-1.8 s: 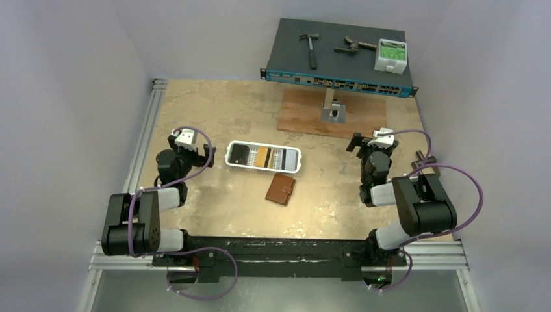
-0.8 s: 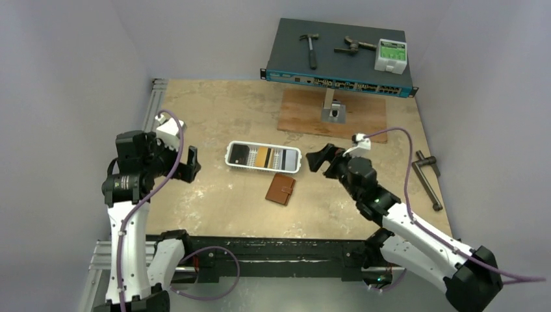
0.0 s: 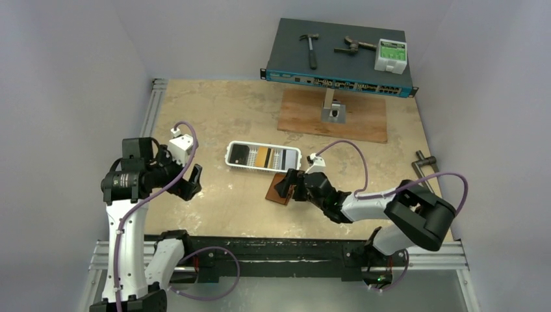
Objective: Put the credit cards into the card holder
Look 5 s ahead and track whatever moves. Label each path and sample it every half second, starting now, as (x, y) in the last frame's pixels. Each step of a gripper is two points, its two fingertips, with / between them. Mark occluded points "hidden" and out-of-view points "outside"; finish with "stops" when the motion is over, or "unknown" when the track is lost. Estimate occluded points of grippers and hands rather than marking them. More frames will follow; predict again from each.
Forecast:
brown leather card holder: (281, 189) (276, 188) (280, 194) (281, 194) (276, 212) (271, 224) (269, 225) (270, 226) (270, 214) (270, 205) (270, 204)
robot's left gripper: (179, 174)/(200, 187) (180, 175)/(199, 191) (207, 172)/(218, 189) (227, 173)/(239, 184) (222, 175)/(235, 187) (216, 171)/(231, 184) (213, 170)/(229, 184) (216, 176)/(230, 191) (227, 194)/(231, 214) (238, 187)/(241, 209) (248, 187)/(250, 209)
robot's right gripper: (276, 186)/(295, 187) (277, 176)/(287, 179) (288, 184)/(289, 185) (285, 183)/(286, 182) (273, 201)/(274, 200) (254, 236)/(262, 223) (284, 236)/(299, 229) (281, 224)/(292, 224) (281, 220)/(283, 220) (278, 193)/(285, 193) (278, 199)/(287, 199)

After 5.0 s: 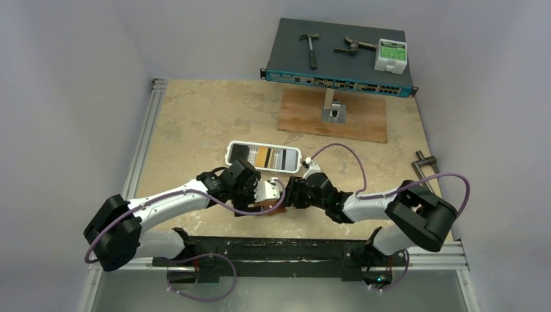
brown leather card holder: (270, 203) (270, 203) (268, 194) (257, 197) (255, 188) (244, 175) (234, 162) (239, 158) (240, 158) (238, 156) (237, 153)
robot's left gripper: (248, 188)/(250, 209) (251, 186)/(252, 201) (246, 175)/(250, 199) (243, 172)/(245, 196) (248, 180)/(248, 198) (244, 185)/(244, 187) (229, 167)/(230, 168) (235, 162)/(236, 163) (238, 162)/(239, 163) (234, 160)/(235, 161) (232, 158)/(233, 158)
robot's right gripper: (276, 199)/(286, 199) (277, 203)/(281, 203) (278, 193)/(279, 193) (267, 194)/(267, 193) (262, 188)/(262, 187) (258, 174)/(268, 163) (257, 164)/(269, 160) (246, 169)/(265, 158) (234, 152)/(252, 145) (238, 155)/(251, 152) (236, 154)/(248, 151)

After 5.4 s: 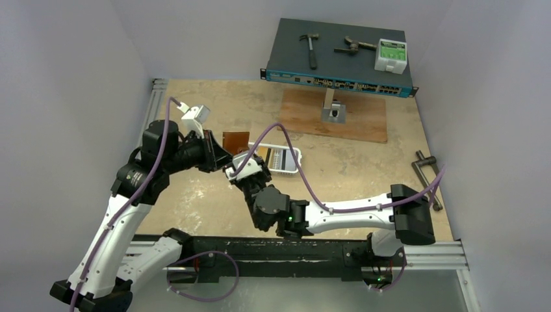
robot's right gripper: (238, 154)/(251, 149) (245, 147)/(246, 146) (258, 139)/(260, 139) (276, 132)/(286, 129) (249, 171)/(271, 150) (242, 161)/(260, 146) (241, 157)/(257, 146) (249, 150)/(250, 149) (249, 146)/(250, 146) (284, 124)/(285, 123) (281, 143)/(307, 131)

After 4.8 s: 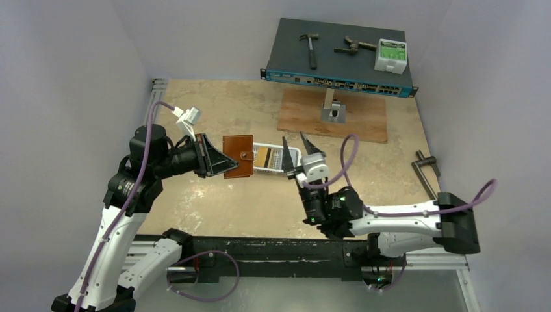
brown leather card holder: (238, 156) (237, 155) (236, 153) (235, 150) (234, 143) (236, 146) (239, 155) (237, 157) stops
robot's left gripper: (237, 162)/(238, 162) (236, 160)/(237, 160) (236, 160)/(237, 160) (235, 158)/(236, 158) (235, 151)/(236, 151) (237, 153)/(237, 153) (238, 161)/(239, 161) (236, 162)/(237, 162) (233, 166)/(234, 167) stops
robot's right gripper: (283, 136)/(300, 131) (254, 167)/(272, 150) (241, 166)/(255, 151) (240, 155)/(254, 144) (244, 142)/(245, 141) (251, 142)/(253, 141) (269, 132)/(271, 131) (240, 131)/(263, 119) (232, 157)/(245, 150) (248, 160)/(255, 157) (257, 155)/(261, 153)

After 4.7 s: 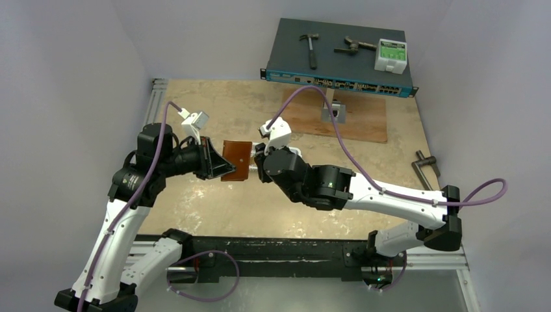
brown leather card holder: (237, 160) (238, 161) (237, 161) (244, 181) (250, 202) (266, 211) (285, 207) stops
robot's left gripper: (234, 166)/(235, 167) (235, 167)/(236, 167) (234, 167)/(235, 167) (225, 165)/(239, 169) (219, 172)/(234, 182) (219, 179)/(231, 193) (223, 176)/(234, 189) (220, 159)/(234, 170) (212, 136)/(226, 145) (210, 129)/(222, 138) (210, 134)/(222, 141)
robot's right gripper: (256, 156)/(261, 154) (255, 159)/(264, 156) (256, 156)/(257, 156) (269, 158)/(270, 158) (270, 196)/(272, 196) (287, 202)/(288, 202) (305, 203)/(306, 204) (284, 162)/(303, 165) (247, 150)/(264, 152) (237, 148)/(251, 150) (252, 153)/(269, 153)

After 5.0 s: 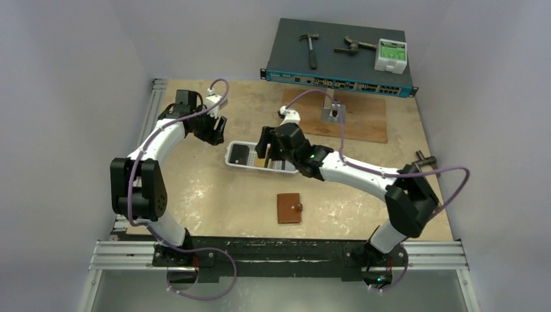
white tray of cards: (263, 157) (263, 157) (263, 157) (263, 157) (269, 161) (285, 167) (294, 171) stops
robot's left gripper: (211, 134)/(223, 141) (220, 142)/(231, 147) (223, 144)/(232, 148) (227, 148)/(236, 152) (233, 156)/(240, 161) (235, 164)/(242, 169) (235, 166)/(242, 171) (245, 155)/(252, 161) stops
robot's right gripper: (258, 147)/(275, 147) (295, 148)/(310, 151) (293, 157)/(301, 159) (297, 161)/(299, 161) (303, 166)/(304, 167) (320, 177)/(322, 177) (323, 161)/(336, 164) (308, 164)/(327, 166) (309, 173)/(326, 173) (306, 175)/(323, 175) (307, 177)/(320, 177)

